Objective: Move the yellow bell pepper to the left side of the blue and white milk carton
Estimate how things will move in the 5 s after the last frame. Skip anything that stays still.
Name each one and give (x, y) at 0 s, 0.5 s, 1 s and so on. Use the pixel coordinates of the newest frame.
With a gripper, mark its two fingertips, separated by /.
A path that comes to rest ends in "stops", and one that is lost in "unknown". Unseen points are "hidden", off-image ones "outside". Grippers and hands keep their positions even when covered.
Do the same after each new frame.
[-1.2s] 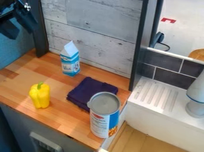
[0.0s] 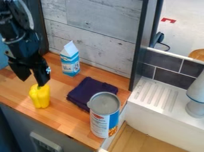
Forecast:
yellow bell pepper: (40, 96) (40, 96) (41, 95) (41, 94) (44, 94) (49, 92) (51, 75) (46, 57) (41, 56) (41, 59) (41, 61)
black robot gripper: (24, 80)/(41, 86) (32, 85)/(49, 91) (36, 87)/(53, 92) (37, 85)/(51, 90) (39, 85)/(46, 87) (44, 83)/(48, 83) (45, 66)/(49, 66) (41, 47)/(45, 48) (36, 47)/(40, 48) (35, 51)/(43, 52) (34, 54)/(46, 56)

